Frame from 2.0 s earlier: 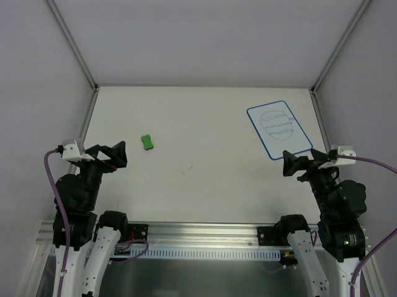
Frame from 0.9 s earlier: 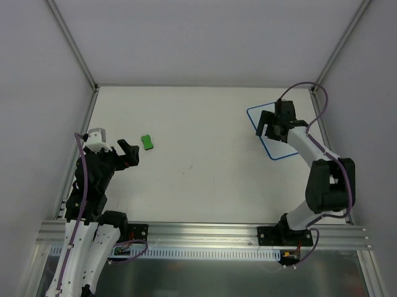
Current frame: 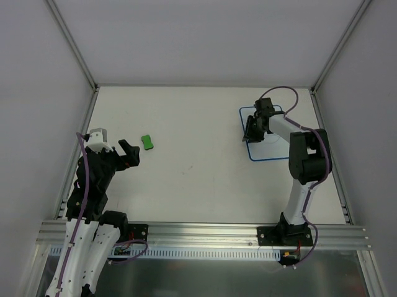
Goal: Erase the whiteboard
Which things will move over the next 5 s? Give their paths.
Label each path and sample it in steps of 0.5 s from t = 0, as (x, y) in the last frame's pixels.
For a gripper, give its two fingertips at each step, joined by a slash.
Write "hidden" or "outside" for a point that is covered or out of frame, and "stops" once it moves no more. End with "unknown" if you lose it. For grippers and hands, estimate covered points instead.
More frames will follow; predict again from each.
blue-framed whiteboard: (265, 132) (230, 161) (217, 170) (217, 170) (216, 169) (211, 164) stops
robot's left gripper: (116, 150)/(138, 146) (116, 150)/(138, 147) (118, 151)/(140, 147) (125, 148)/(146, 142) (126, 149)/(146, 142) (127, 151)/(147, 144) (127, 144)/(147, 137) (134, 143)/(149, 137) (140, 144)/(150, 140) (142, 143)/(149, 141) (149, 141)/(154, 140)
robot's right gripper: (243, 140)/(247, 141) (202, 169)/(206, 168) (195, 160)/(207, 156) (239, 181)/(250, 182) (241, 186)/(244, 186) (236, 173)/(236, 173) (228, 158)/(236, 158) (234, 162)/(250, 162) (237, 171)/(253, 171) (234, 173)/(250, 173) (233, 176)/(245, 178)

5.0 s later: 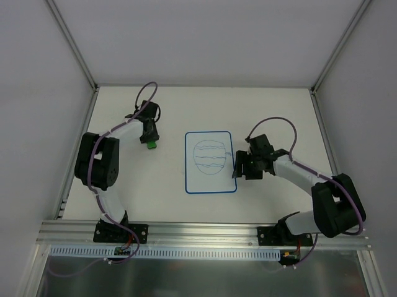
blue-framed whiteboard: (210, 162) (210, 162) (207, 161) (206, 160) (209, 159) (206, 158) stops
green eraser: (151, 142) (170, 139) (186, 139) (194, 142) (209, 143) (195, 138) (191, 151) (195, 169) (190, 149) (199, 163) (195, 165)
robot's left gripper: (149, 141)/(154, 140) (168, 137)/(173, 137) (185, 137)/(189, 138) (192, 140)/(196, 141) (209, 143)/(214, 144) (192, 136)/(197, 137) (189, 152)/(193, 154) (192, 168)/(197, 169) (188, 148)/(193, 149) (197, 163)/(202, 165) (194, 164)/(198, 165)
robot's right gripper: (233, 176)/(245, 178) (229, 177)/(235, 178) (232, 177)/(232, 177) (232, 176)/(232, 176) (234, 176)/(234, 176) (231, 174)/(231, 174) stops

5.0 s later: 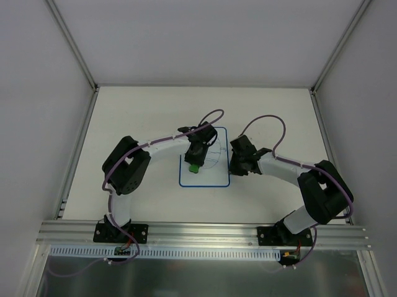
green eraser: (195, 165) (200, 149) (207, 170) (202, 156) (202, 154) stops
robot's left gripper: (194, 164)/(198, 165) (199, 149)/(203, 150) (205, 168)/(210, 170) (200, 156)/(205, 156) (195, 152)/(212, 154) (172, 130)/(194, 128) (149, 170)/(170, 169) (151, 167)/(172, 164) (154, 166)/(173, 164) (166, 167)/(177, 166) (176, 162)/(181, 162)
robot's right gripper: (230, 172)/(230, 172) (230, 172)/(230, 172) (230, 172)/(230, 172) (230, 172)/(230, 172) (227, 171)/(234, 173) (218, 163)/(233, 164) (201, 151)/(214, 151) (198, 152)/(210, 152) (200, 153)/(206, 153) stops

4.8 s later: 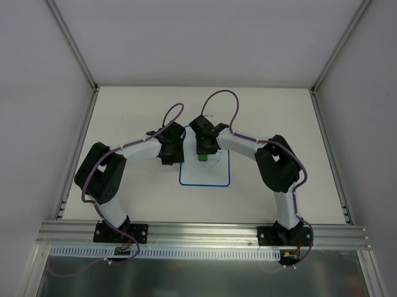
blue-framed whiteboard: (205, 156) (205, 155) (206, 155) (206, 156) (206, 156) (207, 155) (207, 155) (206, 155) (206, 155) (207, 159) (208, 164)
green eraser: (203, 153) (209, 154) (215, 154) (216, 159) (213, 156) (210, 148) (225, 140) (214, 138) (212, 139) (226, 150) (224, 164)
robot's left gripper: (173, 163)/(181, 162) (181, 161)/(181, 161) (182, 160)/(182, 160) (182, 161)/(182, 161) (182, 161)/(183, 161) (183, 161)/(183, 161) stops
robot's right gripper: (201, 153)/(207, 152) (204, 154)/(209, 153) (221, 150)/(226, 150) (206, 164)/(211, 164) (225, 154)/(230, 155) (206, 147)/(211, 147) (226, 137)/(231, 138) (212, 135)/(216, 135) (207, 138)/(212, 138) (228, 151)/(233, 151) (214, 168)/(219, 168)

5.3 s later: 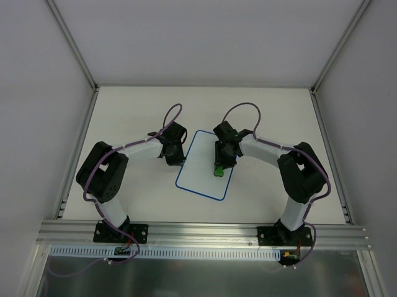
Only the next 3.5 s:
green eraser: (220, 169) (233, 162) (227, 158) (240, 148) (271, 136) (280, 140) stops
robot's left gripper: (182, 164)/(182, 164) (181, 165)/(182, 165) (182, 166)/(185, 165) (182, 163)/(191, 162) (165, 146)/(186, 144) (150, 140)/(172, 137) (126, 128)/(151, 126) (85, 128)/(115, 126)
robot's right gripper: (218, 168)/(223, 168) (234, 162)/(239, 163) (223, 157)/(227, 158) (234, 149)/(239, 150) (277, 131)/(281, 133) (274, 135)/(289, 144) (306, 103)/(330, 113) (326, 130)/(359, 138)

